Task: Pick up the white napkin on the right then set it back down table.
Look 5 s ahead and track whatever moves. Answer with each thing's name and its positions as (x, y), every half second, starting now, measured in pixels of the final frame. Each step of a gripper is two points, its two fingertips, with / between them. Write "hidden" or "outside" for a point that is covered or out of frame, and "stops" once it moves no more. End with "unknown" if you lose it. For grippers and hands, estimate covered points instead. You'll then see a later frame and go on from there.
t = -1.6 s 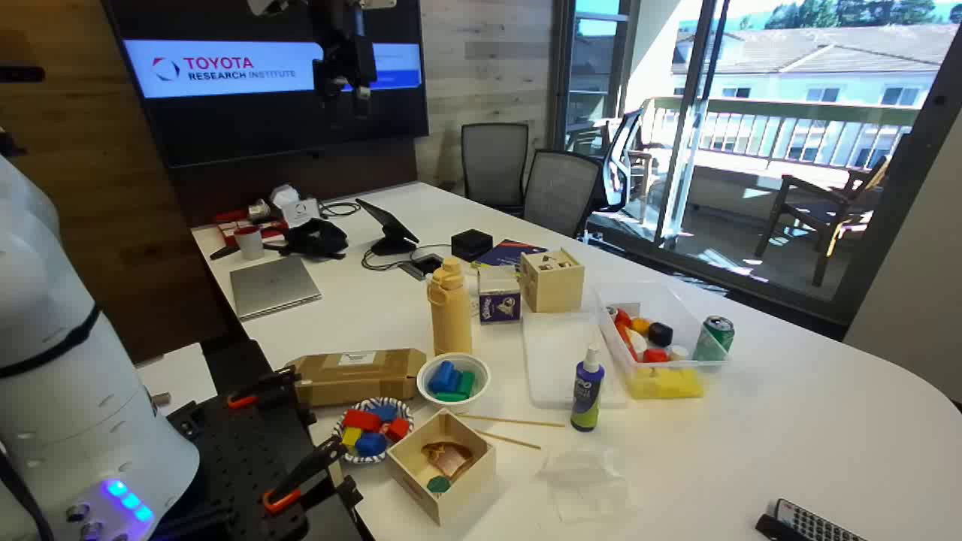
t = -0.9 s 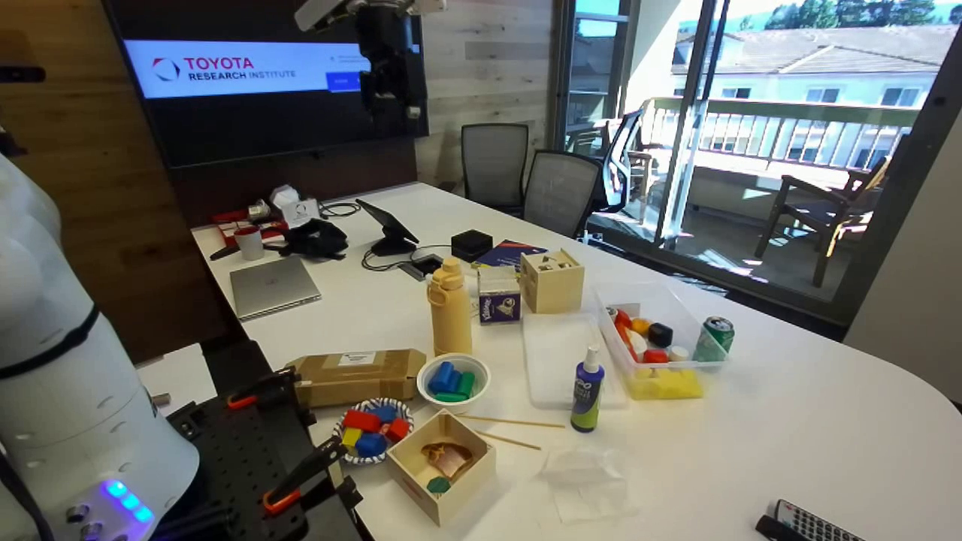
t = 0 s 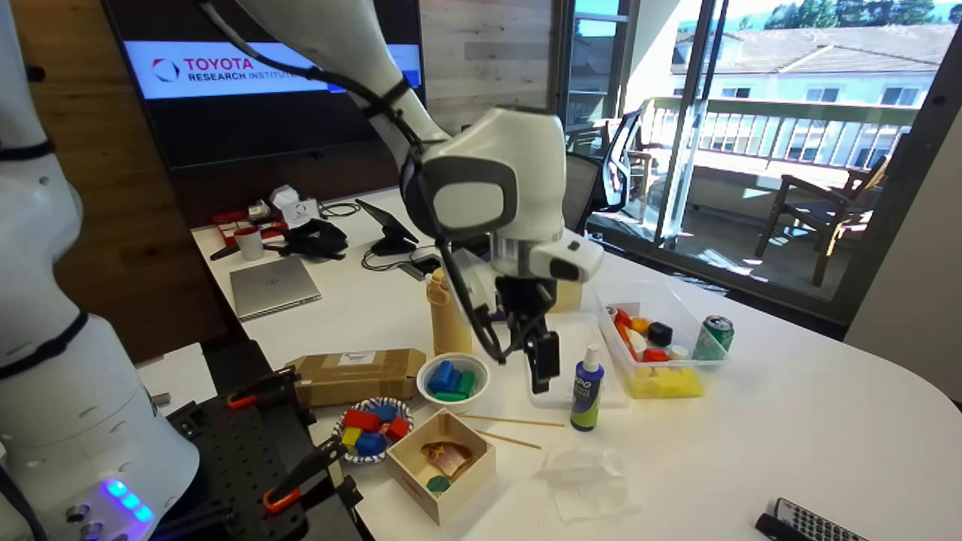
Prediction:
white napkin: (588, 484) (588, 484) (588, 484) (588, 484) (588, 484) (588, 484) (591, 486) (598, 489) (614, 493) (619, 492) (614, 503)
gripper: (542, 387)/(520, 349) (544, 463)/(535, 414) (570, 483)/(563, 431) (574, 480)/(567, 428) (557, 497)/(552, 445) (559, 505)/(555, 453) (561, 495)/(559, 470) (568, 478)/(568, 478) (584, 475)/(584, 475) (594, 468)/(594, 467) (599, 482)/(599, 481)

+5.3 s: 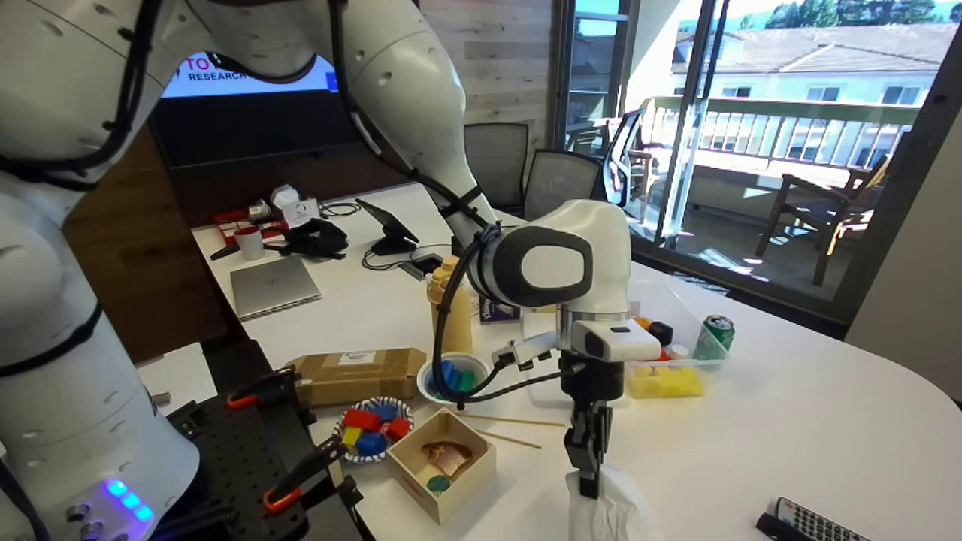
white napkin: (610, 514) (616, 516) (622, 518) (627, 520) (628, 518) (628, 517) (628, 517) (628, 520) (628, 524) (627, 524) (623, 513)
gripper: (593, 494)/(594, 493) (566, 505)/(566, 505) (584, 510)/(584, 510) (608, 497)/(608, 494) (613, 493)/(612, 472) (629, 483)/(627, 448) (655, 514)/(662, 474) outside/(656, 506) (620, 537)/(634, 511) (627, 523)/(629, 521) (631, 515)/(631, 514)

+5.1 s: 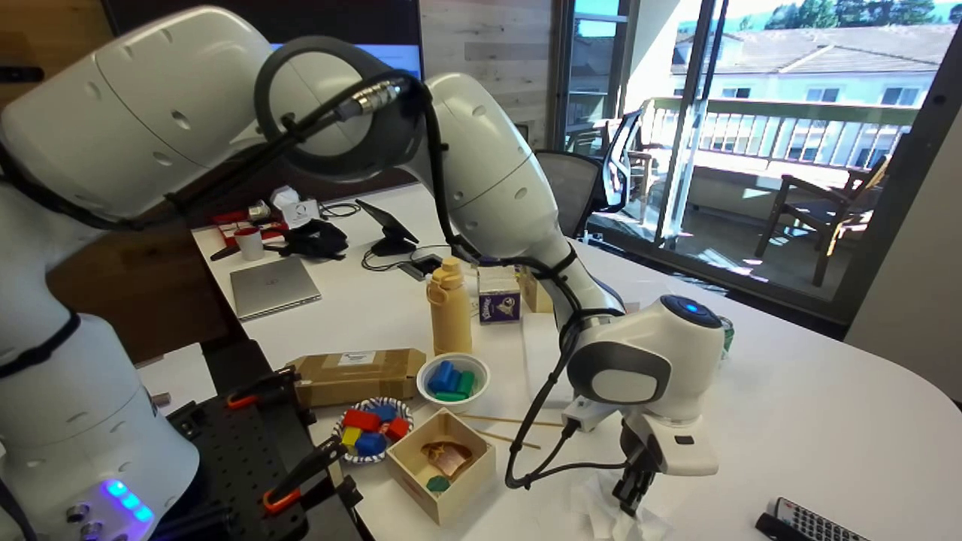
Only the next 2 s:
white napkin: (622, 511) (566, 463) (503, 445) (485, 462) (498, 479)
gripper: (630, 511)/(631, 511) (571, 467)/(571, 467) (505, 454)/(505, 454) (496, 478)/(497, 477) (539, 489)/(547, 470)

